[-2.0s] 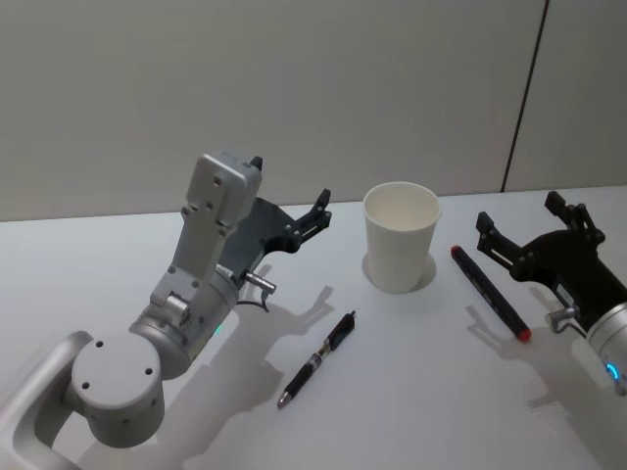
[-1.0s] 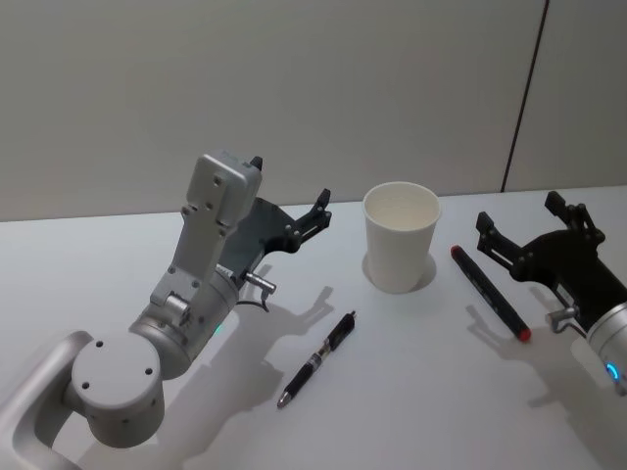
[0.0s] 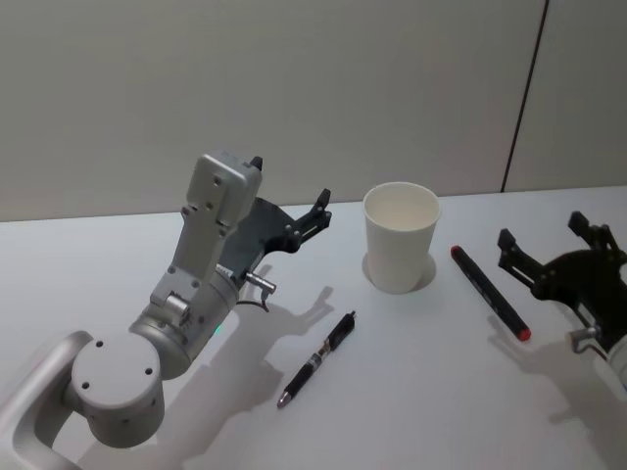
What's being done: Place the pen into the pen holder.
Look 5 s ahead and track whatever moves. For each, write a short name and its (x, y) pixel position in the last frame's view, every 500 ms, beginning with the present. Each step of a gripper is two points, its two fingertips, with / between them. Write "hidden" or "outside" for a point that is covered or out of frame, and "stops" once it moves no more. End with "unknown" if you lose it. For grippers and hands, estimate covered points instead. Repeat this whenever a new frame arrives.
robot's right gripper: (503, 234)/(572, 216) (526, 247)/(595, 233) (508, 240)/(574, 227) (476, 244)/(539, 231) (462, 258)/(522, 245) (456, 272)/(516, 260) (451, 285)/(511, 273) (452, 287)/(506, 276) (457, 286)/(500, 278) (471, 284)/(509, 279) (480, 284)/(513, 280)

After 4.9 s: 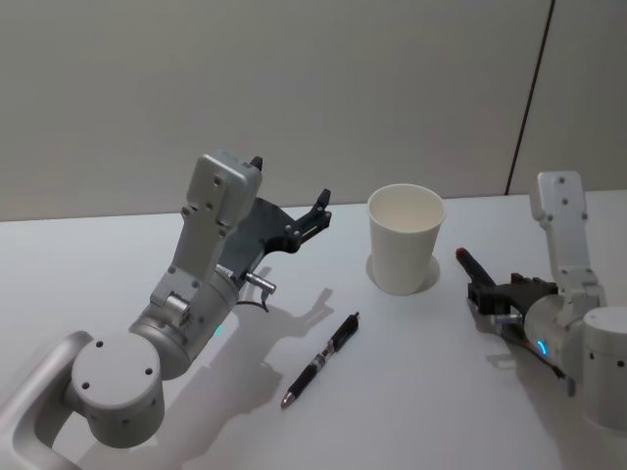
black marker with red ends: (494, 295) (496, 294) (497, 293) (497, 292) (502, 289) (508, 270) (506, 227) (487, 172) (447, 116) (425, 114) (405, 115)
robot's right gripper: (479, 284)/(513, 280) (484, 285)/(512, 281) (484, 285)/(506, 282) (486, 284)/(502, 282) (492, 279)/(504, 277) (499, 259)/(511, 257) (497, 215)/(510, 214) (478, 152)/(490, 150) (437, 106)/(450, 102) (415, 106)/(428, 101) (394, 109)/(407, 103)

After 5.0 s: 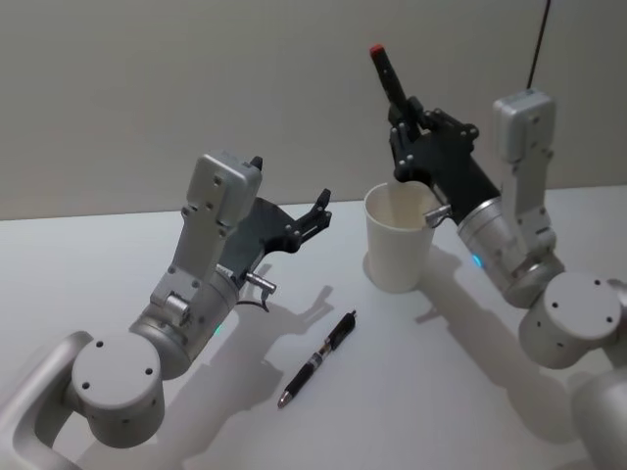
black marker with red ends: (405, 115) (387, 135) hidden hidden hidden hidden (398, 209) stops
robot's right gripper: (394, 109)/(407, 103) (377, 128)/(389, 122) (364, 145)/(376, 139) (348, 156)/(382, 138) (337, 154)/(395, 125) (344, 130)/(405, 105) (358, 131)/(420, 107) (415, 163)/(478, 142) (462, 198)/(527, 177) (482, 217)/(549, 196) (482, 217)/(549, 196)

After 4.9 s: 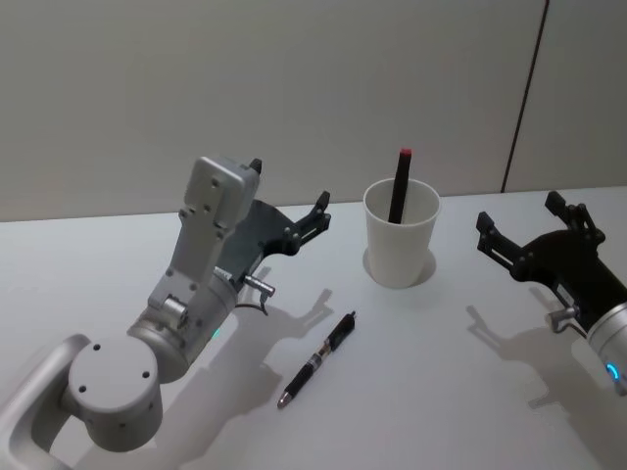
robot's left gripper: (259, 167)/(322, 199) (258, 190)/(320, 224) (268, 233)/(325, 272) (279, 268)/(333, 312) (289, 303)/(341, 347) (285, 327)/(337, 368) (276, 341)/(328, 380) (272, 341)/(325, 381) (281, 344)/(333, 386) stops

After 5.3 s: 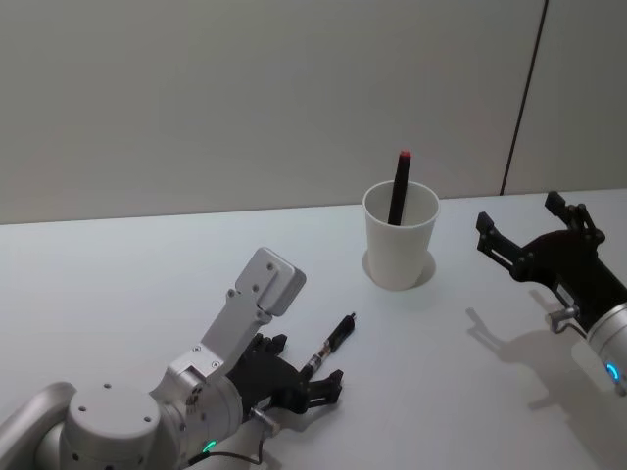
black retractable pen: (316, 359) (316, 359) (316, 359) (318, 357) (320, 355) (320, 345) (311, 301) (303, 248) (299, 201) (312, 187) (346, 190)
robot's left gripper: (281, 349)/(332, 385) (282, 350)/(329, 383) (292, 353)/(330, 379) (305, 360)/(320, 371) (309, 361)/(317, 367) (310, 351)/(318, 356) (303, 309)/(312, 314) (292, 259)/(301, 262) (288, 209)/(297, 212) (305, 194)/(313, 196) (340, 198)/(348, 201)

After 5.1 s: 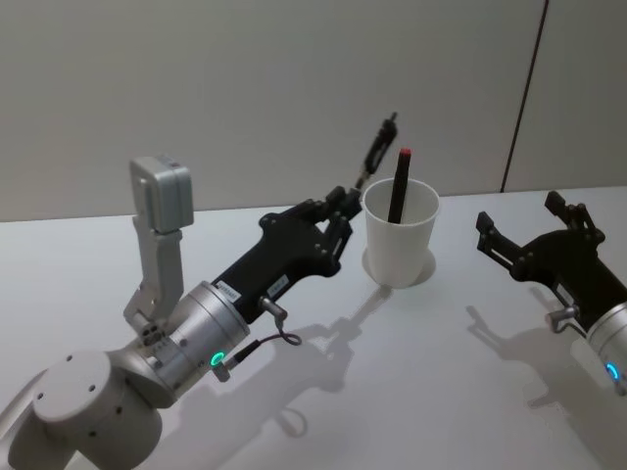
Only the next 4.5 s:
black retractable pen: (354, 192) (389, 202) (406, 207) (411, 209) stops
robot's left gripper: (349, 200)/(357, 204) (387, 210)/(394, 215) (400, 213)/(408, 219) (404, 215)/(411, 220) stops
robot's right gripper: (482, 217)/(549, 196) (482, 217)/(548, 196) (481, 217)/(548, 196) (478, 213)/(541, 194) (498, 204)/(552, 192) (496, 190)/(537, 187) (465, 184)/(503, 186) (439, 181)/(479, 187) (412, 176)/(452, 183) (393, 176)/(434, 185)

